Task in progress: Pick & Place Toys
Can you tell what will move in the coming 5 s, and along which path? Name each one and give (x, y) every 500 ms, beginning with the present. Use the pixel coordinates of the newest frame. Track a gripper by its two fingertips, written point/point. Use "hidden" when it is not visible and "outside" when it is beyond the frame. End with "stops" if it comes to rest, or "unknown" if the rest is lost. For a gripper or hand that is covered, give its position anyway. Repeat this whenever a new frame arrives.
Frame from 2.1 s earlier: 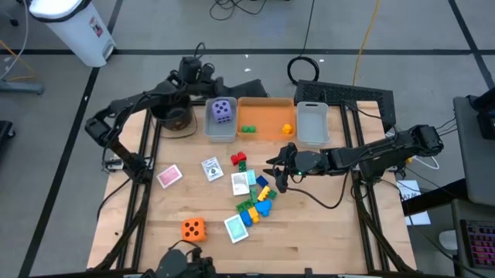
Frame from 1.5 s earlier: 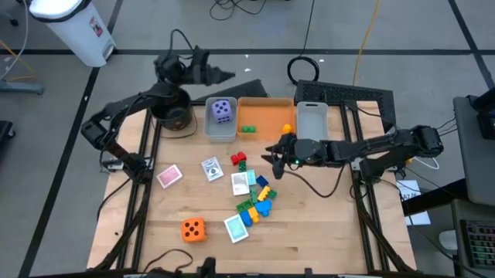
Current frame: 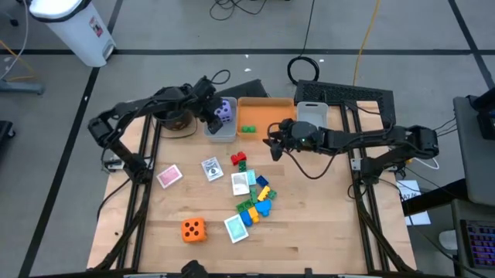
robot's left gripper: (219, 122)/(221, 125) (221, 123)/(223, 126) (218, 118)/(220, 122) (218, 118)/(220, 122) (212, 104)/(215, 107) (210, 128)/(211, 132) (216, 158)/(218, 162) (219, 161)/(220, 164) stops
robot's right gripper: (263, 140)/(267, 135) (266, 145)/(270, 141) (266, 145)/(270, 141) (266, 145)/(270, 141) (264, 144)/(268, 139) (257, 147)/(260, 142) (267, 180)/(268, 171) (271, 215)/(270, 207) (267, 211)/(267, 201) (269, 213)/(266, 199) (268, 211)/(266, 197)

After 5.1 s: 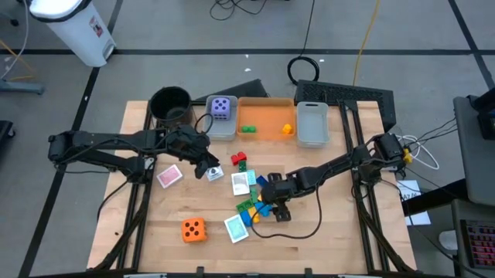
light blue toy block: (263, 208) (262, 206) (260, 204) (258, 201) (256, 195) (251, 180) (246, 156) (243, 152) stops
narrow green block: (254, 196) (253, 194) (253, 189) (253, 186) stops
robot's left gripper: (219, 162)/(220, 165) (219, 161)/(220, 164) (219, 161)/(220, 164) (219, 161)/(220, 164) (219, 161)/(220, 164) (222, 158)/(223, 162) (232, 147)/(231, 153) (238, 145)/(237, 154) (244, 150)/(242, 160) stops
robot's right gripper: (269, 211)/(267, 197) (267, 213)/(265, 200) (264, 213)/(263, 202) (263, 207)/(262, 201) (262, 205)/(262, 205) (253, 186)/(253, 186) (245, 163)/(245, 163) (243, 160)/(243, 160) stops

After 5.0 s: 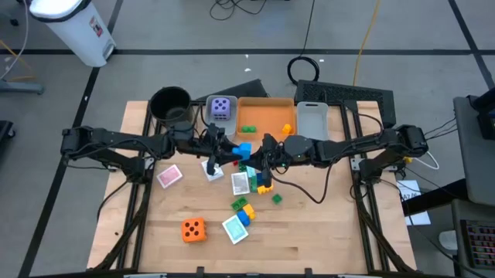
light blue toy block: (242, 151) (242, 149) (242, 147) (242, 142) (247, 129) (252, 116) (255, 105) (253, 107) (250, 108) (248, 119) (248, 122)
robot's left gripper: (244, 151)/(243, 157) (244, 153)/(243, 159) (244, 150)/(243, 155) (243, 143)/(242, 148) (246, 131)/(247, 137) (255, 111)/(257, 116) (251, 104)/(253, 109) (244, 107)/(246, 112) (247, 105)/(247, 110) (245, 119)/(245, 124) (243, 119)/(244, 125)
robot's right gripper: (241, 162)/(241, 162) (240, 163)/(241, 159) (241, 165)/(242, 156) (255, 155)/(257, 146) (280, 145)/(283, 136) (291, 148)/(294, 139) (293, 160)/(297, 153) (294, 150)/(298, 145) (294, 142)/(299, 138) stops

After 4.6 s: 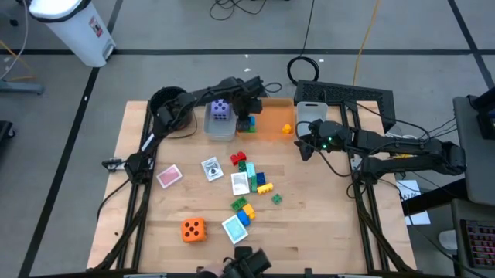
robot's left gripper: (245, 120)/(245, 125) (243, 118)/(244, 125) (242, 116)/(244, 126) (254, 99)/(259, 108) (269, 75)/(274, 82) (285, 114)/(287, 120) (256, 120)/(259, 123) (229, 145)/(231, 148) (213, 165)/(215, 170) (209, 170)/(210, 176) (211, 171)/(212, 177)
robot's right gripper: (294, 142)/(299, 138) (294, 142)/(299, 138) (294, 142)/(299, 138) (294, 145)/(298, 140) (293, 145)/(297, 141) (292, 144)/(296, 139) (291, 145)/(295, 140) (278, 148)/(279, 142) (256, 166)/(258, 161) (269, 198)/(270, 192) (271, 202)/(274, 197)

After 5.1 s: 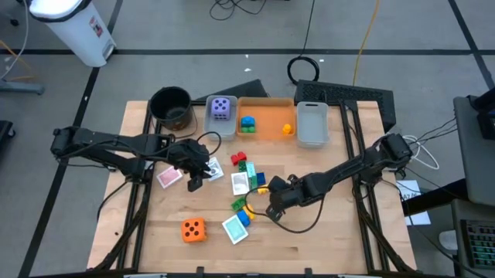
robot's right gripper: (271, 201)/(275, 197) (270, 199)/(274, 194) (272, 200)/(279, 191) (273, 200)/(279, 191) (273, 200)/(280, 191) (275, 201)/(282, 193) (278, 201)/(284, 194) (278, 197)/(283, 193) (278, 197)/(283, 193) (275, 185)/(279, 180) (275, 153)/(280, 150)

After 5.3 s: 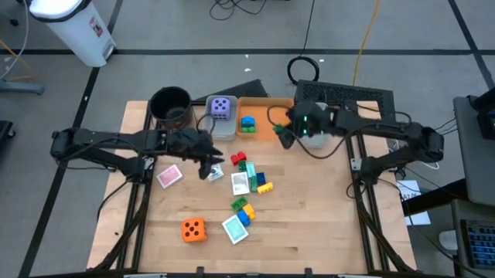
small green square block: (278, 129) (277, 112) (277, 102) hidden hidden hidden hidden (282, 121) stops
robot's left gripper: (223, 154)/(225, 160) (225, 129)/(228, 133) (226, 131)/(229, 135) (226, 131)/(228, 135) (224, 127)/(227, 131) (224, 128)/(227, 131) (224, 128)/(227, 131) (224, 128)/(227, 131) (224, 129)/(227, 132) (225, 132)/(227, 135) (229, 136)/(231, 139)
robot's right gripper: (277, 132)/(281, 128) (281, 103)/(284, 98) (274, 112)/(277, 107) (282, 119)/(284, 115) (286, 119)/(287, 114) (286, 122)/(287, 117) (284, 123)/(285, 117) (284, 120)/(285, 112) (269, 104)/(272, 96) (253, 95)/(258, 87) (236, 127)/(238, 118)

